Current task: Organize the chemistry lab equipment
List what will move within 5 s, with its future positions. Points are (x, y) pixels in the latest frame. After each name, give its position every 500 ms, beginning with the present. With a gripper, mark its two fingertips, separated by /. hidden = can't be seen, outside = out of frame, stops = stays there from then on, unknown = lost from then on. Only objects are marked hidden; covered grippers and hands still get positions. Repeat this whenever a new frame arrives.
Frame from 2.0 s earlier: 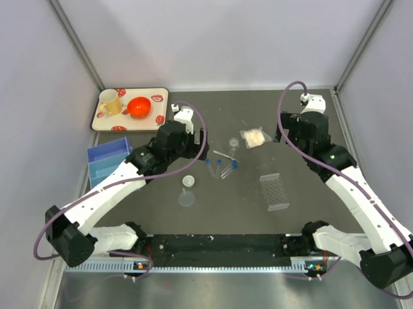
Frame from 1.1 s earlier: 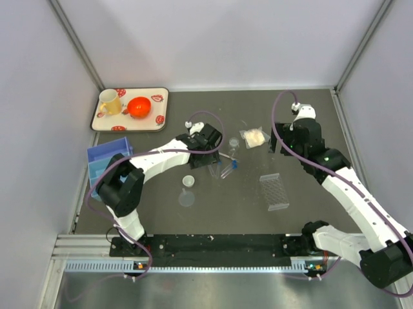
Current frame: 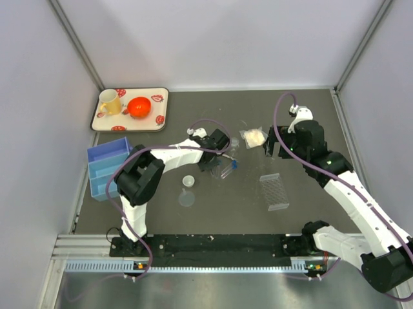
blue-capped test tube: (210, 168) (210, 169) (208, 171) (217, 177) (227, 191) (228, 196) (230, 198) (231, 197) (247, 185) (276, 165) (274, 165)
robot's left gripper: (205, 168)/(211, 165) (208, 169)/(210, 168) (205, 168)/(207, 167) (218, 172)/(219, 173) (229, 194)/(230, 195) (231, 198)/(231, 199) (232, 197)/(231, 199) (232, 196)/(232, 199) (209, 157)/(225, 173) (176, 155)/(198, 163) (176, 160)/(199, 168)
robot's right gripper: (264, 145)/(287, 144) (264, 147)/(287, 146) (264, 149)/(286, 148) (249, 171)/(264, 163) (246, 189)/(251, 179) (236, 198)/(239, 190) (233, 197)/(235, 191) (233, 193)/(233, 193) (245, 177)/(245, 177) (276, 161)/(276, 161) (271, 166)/(272, 166)

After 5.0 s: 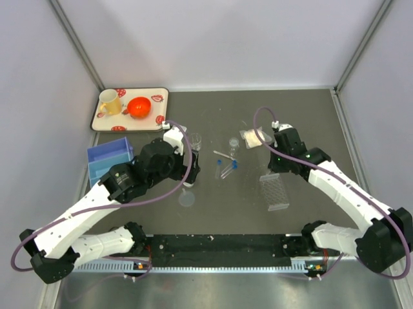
blue-capped test tube: (274, 165) (268, 170) (267, 172) (266, 174) (263, 171) (260, 167) (257, 163) stops
clear test tube rack: (274, 192) (274, 192) (274, 192) (275, 194) (272, 189) (268, 184) (265, 179) stops
robot's left gripper: (176, 160)/(199, 168) (177, 161)/(199, 169) (177, 161)/(199, 170) (177, 161)/(199, 170) (178, 161)/(200, 169) (177, 161)/(199, 169) (177, 161)/(199, 169) (177, 161)/(199, 169) (178, 161)/(200, 169) (182, 160)/(204, 168) (194, 162)/(213, 167)
robot's right gripper: (271, 166)/(272, 166) (269, 173)/(270, 173) (267, 172)/(268, 172) (267, 175)/(267, 175) (268, 174)/(268, 174) (258, 162)/(259, 162) (256, 162)/(256, 162) (256, 162)/(257, 162) (253, 164)/(259, 163) (254, 157)/(262, 156) (270, 149)/(280, 148)

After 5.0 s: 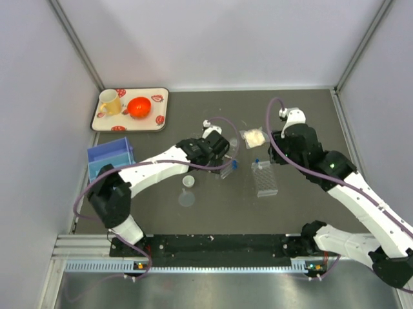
blue-capped test tube: (218, 169) (218, 169) (218, 169) (217, 169) (213, 171) (210, 178) (214, 193) (214, 207) (215, 209) stops
robot's left gripper: (195, 163)/(214, 167) (206, 163)/(219, 165) (208, 162)/(219, 164) (212, 165)/(219, 166) (215, 167)/(215, 167) (212, 169)/(212, 169) (218, 195)/(218, 195) (219, 205)/(219, 205) (220, 206)/(220, 206) (219, 206)/(219, 206) (221, 190)/(226, 206)
robot's right gripper: (270, 150)/(280, 148) (272, 157)/(283, 156) (273, 158)/(283, 156) (273, 158)/(282, 156) (272, 159)/(281, 158) (256, 170)/(263, 168) (240, 194)/(243, 188) (227, 202)/(230, 196) (221, 203)/(223, 198) (222, 200)/(222, 200) (222, 201)/(222, 201)

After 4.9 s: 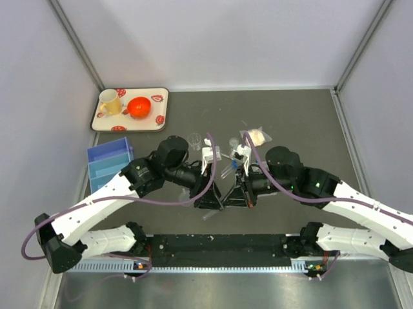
blue-capped test tube: (215, 211) (227, 196) (248, 184) (265, 174) (260, 173) hidden hidden hidden hidden hidden hidden
robot's left gripper: (221, 196)/(224, 209) (205, 167)/(220, 182) (185, 160)/(205, 171) stops
robot's right gripper: (222, 203)/(222, 203) (232, 190)/(232, 190) (266, 164)/(266, 164) (272, 168)/(272, 168) (264, 169)/(264, 169) (262, 170)/(262, 170) (261, 168)/(261, 168) (262, 165)/(262, 165) (262, 165)/(262, 165) (261, 163)/(261, 163) (261, 160)/(261, 160)

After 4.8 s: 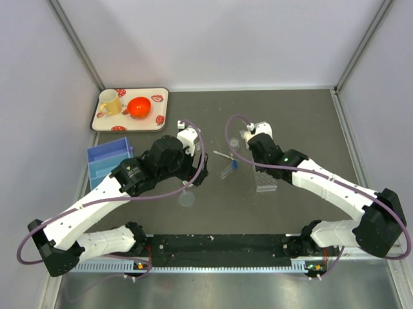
robot's left gripper: (187, 162)/(207, 173) (187, 162)/(207, 173) (187, 162)/(207, 173) (188, 162)/(207, 173) (189, 162)/(208, 172) (190, 162)/(209, 172) (191, 163)/(210, 173) (195, 164)/(214, 173) (201, 166)/(220, 173) (212, 172)/(224, 176) (219, 174)/(229, 177)
robot's right gripper: (261, 160)/(261, 160) (261, 159)/(261, 159) (261, 158)/(261, 158) (261, 162)/(261, 162) (260, 165)/(260, 165) (257, 163)/(259, 163) (258, 160)/(263, 158) (251, 169)/(257, 168) (248, 175)/(254, 173) (260, 175)/(267, 173) (263, 177)/(270, 175)

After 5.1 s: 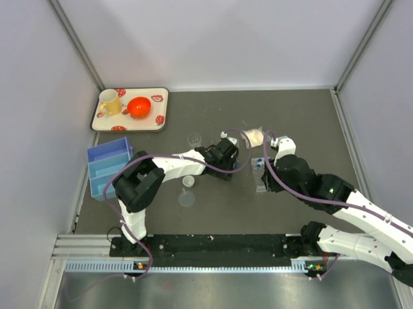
blue-capped test tube: (229, 171) (230, 172) hidden hidden (228, 216) (223, 230) (223, 231) (223, 231) (224, 229) (229, 217) (259, 176)
blue-capped test tube: (228, 167) (230, 168) hidden hidden (227, 215) (222, 229) (198, 208) (174, 187) (154, 169) hidden hidden
robot's left gripper: (220, 174)/(229, 177) (223, 176)/(229, 178) (225, 180)/(225, 180) (227, 190)/(227, 190) (218, 225)/(218, 225) (214, 234)/(214, 234) (214, 235)/(214, 235) (215, 235)/(215, 235) (215, 235)/(215, 235) (216, 202)/(221, 223) (185, 174)/(205, 187)
robot's right gripper: (263, 177)/(270, 175) (265, 180)/(271, 178) (265, 181)/(271, 180) (257, 190)/(263, 187) (252, 217)/(253, 211) (244, 223)/(244, 217) (238, 226)/(237, 220) (232, 230)/(232, 224) (230, 228)/(230, 227) (233, 221)/(233, 221) (262, 175)/(263, 175)

